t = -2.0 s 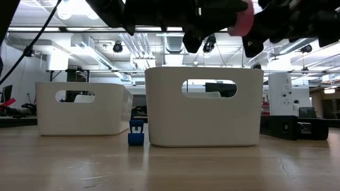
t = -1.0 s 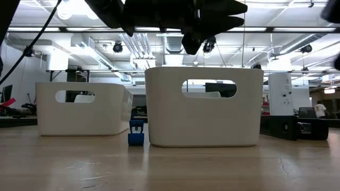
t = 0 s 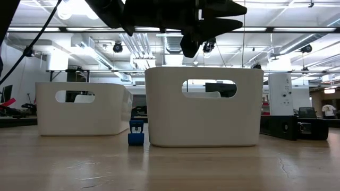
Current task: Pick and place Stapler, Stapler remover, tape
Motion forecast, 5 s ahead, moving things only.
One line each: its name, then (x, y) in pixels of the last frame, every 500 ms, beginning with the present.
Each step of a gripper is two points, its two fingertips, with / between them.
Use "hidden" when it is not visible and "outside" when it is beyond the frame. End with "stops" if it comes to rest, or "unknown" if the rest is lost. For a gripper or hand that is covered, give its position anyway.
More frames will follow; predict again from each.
robot's left gripper: (239, 22)/(243, 10) (232, 30)/(236, 17) (222, 40)/(227, 30) (227, 31)/(231, 21) (234, 36)/(237, 30) (270, 53)/(270, 50) (277, 95)/(276, 99) (273, 79)/(272, 81) (282, 36)/(283, 36) outside outside
robot's right gripper: outside outside (308, 2)/(307, 3) outside outside (328, 4)/(328, 5) (329, 8)/(328, 9) (329, 11)/(329, 12) outside (325, 24)/(325, 25) (301, 61)/(282, 62)

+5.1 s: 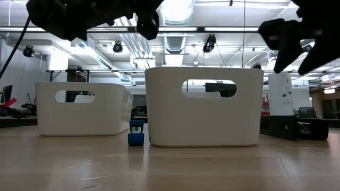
black stapler: (292, 128) (293, 128) (291, 125) (283, 118) (275, 111) (269, 118) (267, 125) (266, 124) (265, 124) (253, 96) (233, 50)
blue staple remover: (136, 133) (136, 133) (136, 133) (136, 133) (136, 133) (122, 133) (113, 134) stops
white plastic bin: (204, 107) (204, 107) (204, 107) (204, 107) (204, 107) (197, 107) (192, 107) stops
robot's left gripper: outside outside outside outside outside outside outside outside outside outside (181, 16)/(179, 7)
robot's right gripper: (299, 71)/(278, 70) (302, 111)/(280, 105) (298, 128)/(277, 121) (290, 123)/(275, 118) (279, 117)/(276, 117) (257, 38)/(257, 38) (240, 64)/(237, 65) (245, 108)/(238, 107) (246, 121)/(242, 119) (244, 108)/(243, 107) (223, 38)/(223, 38)

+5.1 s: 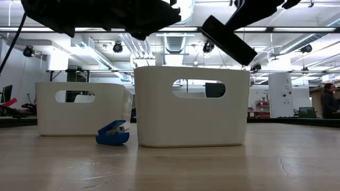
black stapler: (229, 40) (216, 32) (207, 24) (205, 22) (205, 23) (188, 36) (145, 49) (128, 43) (117, 50) (116, 36) (114, 34)
robot's left gripper: (180, 16)/(180, 9) (184, 7)/outside (184, 7)/outside (185, 4)/outside (185, 2)/(185, 1) (177, 19)/(178, 18) (138, 26)/(140, 26) (113, 22)/(114, 22) (105, 40)/(105, 41) (107, 10)/(108, 10) (105, 19)/(105, 18)
robot's right gripper: (223, 33)/(223, 33) (209, 22)/(209, 22) (201, 10)/(201, 10) (200, 9)/(199, 9) (199, 11)/(198, 12) (200, 8)/(198, 11) (210, 9)/(209, 13) (220, 27)/(218, 29) stops

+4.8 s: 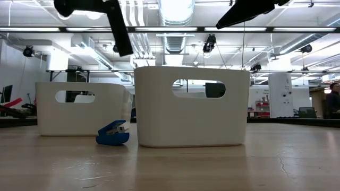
black stapler: (118, 28) (107, 43) (97, 66) (89, 83) (88, 91) hidden hidden hidden hidden hidden hidden
robot's left gripper: (108, 7)/(108, 6) (100, 18)/(100, 16) (92, 42)/(92, 40) (92, 66)/(93, 65) (95, 84)/(97, 82) (124, 66)/(126, 60) (143, 44)/(143, 42) (134, 38)/(134, 38) (115, 60)/(114, 59) (101, 80)/(101, 79) (110, 87)/(107, 77)
robot's right gripper: (220, 25)/(218, 28) (221, 31)/(219, 33) (220, 33)/(219, 34) (220, 32)/(218, 34) (220, 34)/(218, 35) (221, 33)/(220, 34) (243, 13)/(242, 13) (267, 20)/(267, 20) (272, 30)/(272, 30) (271, 34)/(271, 34) (271, 35)/(271, 35)

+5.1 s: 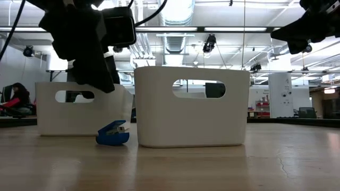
robot's left gripper: (113, 90)/(108, 76) (129, 56)/(120, 35) (126, 60)/(118, 39) (125, 58)/(115, 41) (120, 88)/(109, 79) (117, 119)/(105, 117) (125, 130)/(114, 132) (120, 129)/(117, 129) (117, 122)/(116, 122) (117, 72)/(117, 72) (113, 43)/(113, 43)
robot's right gripper: (271, 36)/(271, 36) (272, 39)/(272, 40) (271, 42)/(271, 42) stops

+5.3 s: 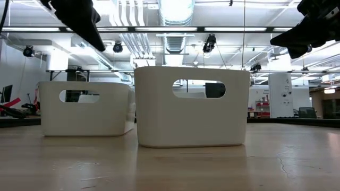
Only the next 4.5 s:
robot's left gripper: (104, 48)/(104, 48) (95, 76)/(95, 76) (78, 86)/(78, 86) (62, 107)/(68, 106) (58, 121)/(64, 121) (62, 121)/(67, 122) (67, 117)/(68, 118) (80, 86)/(81, 86) (108, 72)/(108, 70) (113, 77)/(113, 69)
robot's right gripper: (271, 43)/(271, 43) (271, 43)/(271, 43) (271, 44)/(271, 44) (272, 46)/(272, 46) (272, 46)/(272, 47) (272, 50)/(272, 50) stops

